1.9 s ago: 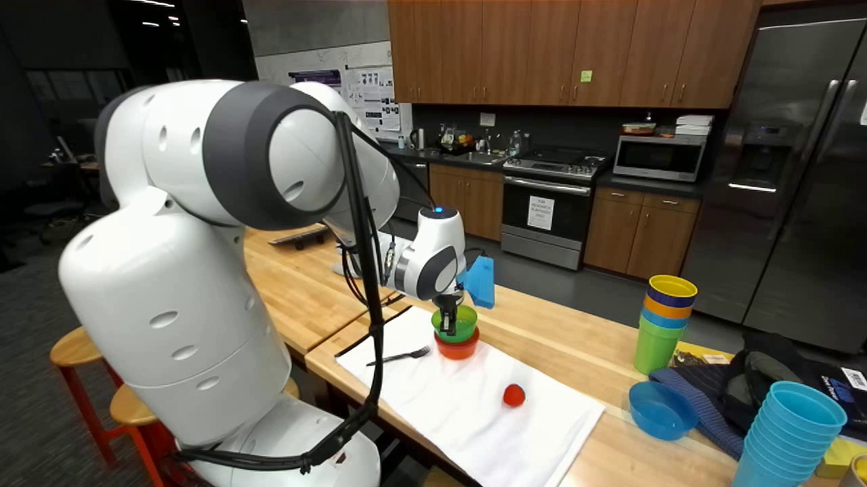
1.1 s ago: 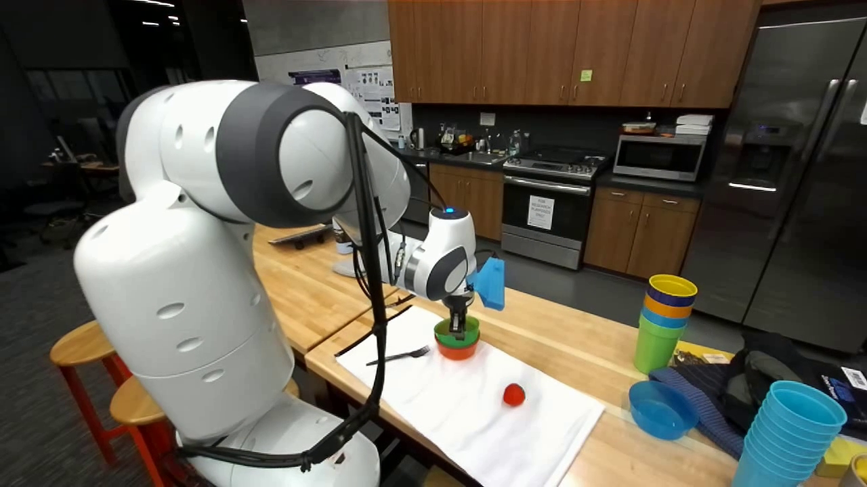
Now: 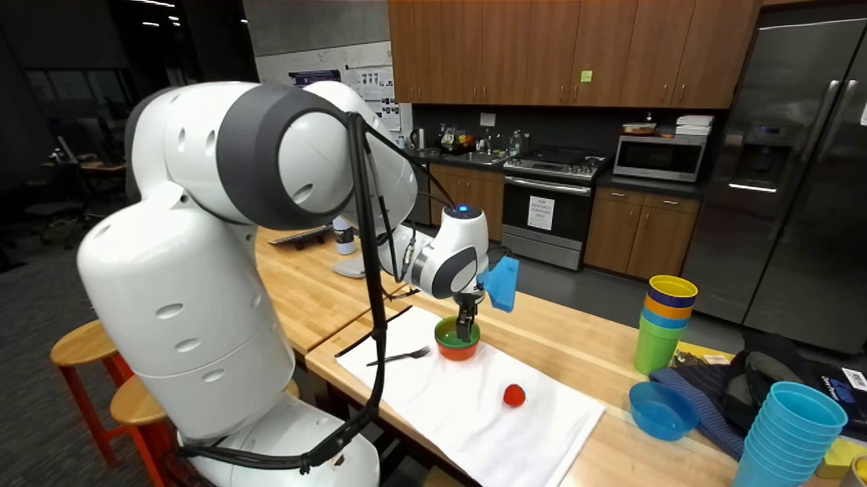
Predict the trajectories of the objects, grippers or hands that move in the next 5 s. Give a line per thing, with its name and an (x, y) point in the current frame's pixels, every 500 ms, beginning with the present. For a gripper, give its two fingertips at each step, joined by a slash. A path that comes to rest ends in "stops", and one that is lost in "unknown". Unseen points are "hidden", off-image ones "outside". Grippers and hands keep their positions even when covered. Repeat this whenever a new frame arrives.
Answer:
gripper: (474, 316)/(468, 341) (540, 302)/(522, 331) (593, 312)/(564, 339) (583, 312)/(556, 339) (568, 326)/(541, 350) (576, 335)/(557, 363) (589, 335)/(578, 368) (617, 351)/(601, 385) (640, 368)/(618, 400) (658, 397)/(626, 420) (653, 398)/(625, 415)

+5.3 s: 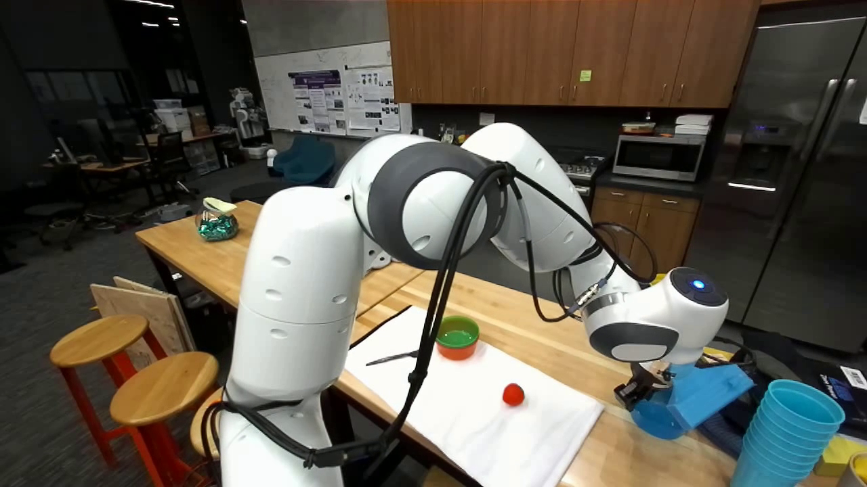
translucent blue bowl: (661, 410) (661, 410) (657, 409) (653, 408) (649, 406) (644, 405) (636, 399) (611, 372) (571, 348) (531, 330) (493, 315)
gripper: (645, 397)/(628, 408) (634, 398)/(630, 401) (637, 396)/(622, 405) (643, 392)/(613, 411) (640, 396)/(608, 414) (627, 410)/(604, 421) (612, 412)/(609, 414) (595, 385)/(594, 386) (560, 365)/(559, 366) (523, 352)/(522, 353) (490, 332)/(490, 333)

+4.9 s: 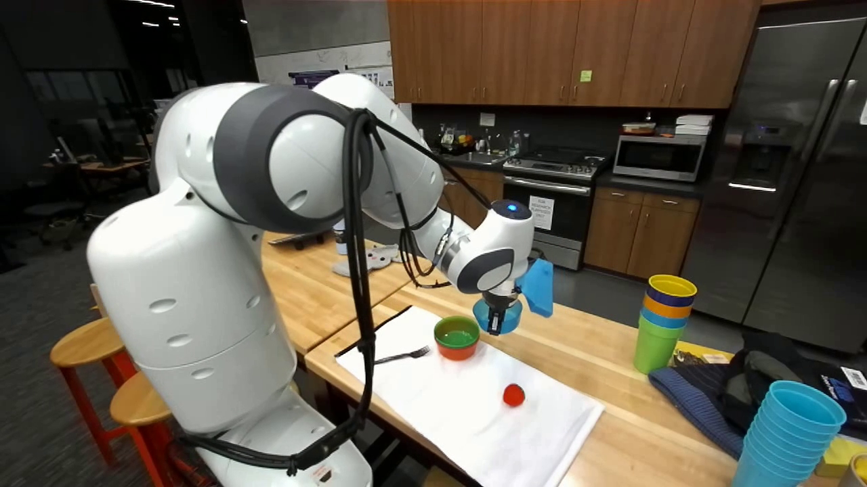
translucent blue bowl: (497, 314) (468, 322) (451, 335) (457, 335) (461, 335) (459, 334) (457, 333) (457, 332) (453, 334) (454, 338) (459, 345)
orange bowl: (457, 342) (456, 342) (455, 344) (459, 345) (462, 346) (458, 347) (454, 349) (454, 349) (454, 349) (456, 354) (459, 360)
gripper: (494, 333)/(494, 334) (465, 339)/(465, 340) (448, 352)/(448, 353) (447, 349)/(446, 360) (449, 346)/(447, 362) (451, 349)/(451, 355) (455, 350)/(455, 352) (457, 348)/(457, 350) (453, 351)/(453, 353) (453, 346)/(454, 357) (463, 328)/(466, 352)

